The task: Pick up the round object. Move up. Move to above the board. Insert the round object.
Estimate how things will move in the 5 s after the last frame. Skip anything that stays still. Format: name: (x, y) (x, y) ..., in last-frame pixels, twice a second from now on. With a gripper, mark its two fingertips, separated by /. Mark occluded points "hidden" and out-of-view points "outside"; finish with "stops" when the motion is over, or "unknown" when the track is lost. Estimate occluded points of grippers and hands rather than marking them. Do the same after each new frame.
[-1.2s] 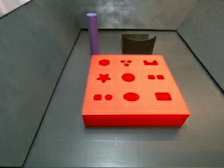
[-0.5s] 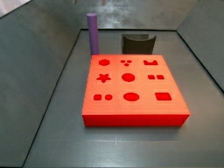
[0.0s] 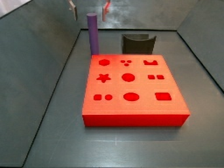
purple cylinder peg: (93, 36) (91, 35) (91, 35) (91, 26) (91, 17) (97, 5) (101, 0) (102, 1) (105, 3) (111, 8) (119, 26)
gripper: (103, 21)/(79, 20) (97, 22)/(86, 22) (97, 22)/(86, 22) (97, 18)/(85, 18) outside outside outside outside outside outside (143, 10)/(124, 10)

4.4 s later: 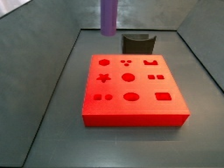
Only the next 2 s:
purple cylinder peg: (109, 4) (118, 23) (126, 41) (130, 52) (131, 55)
gripper: outside (139, 1)/(120, 0) (145, 30)/(128, 29) (138, 32)/(120, 31) (142, 46)/(126, 45)

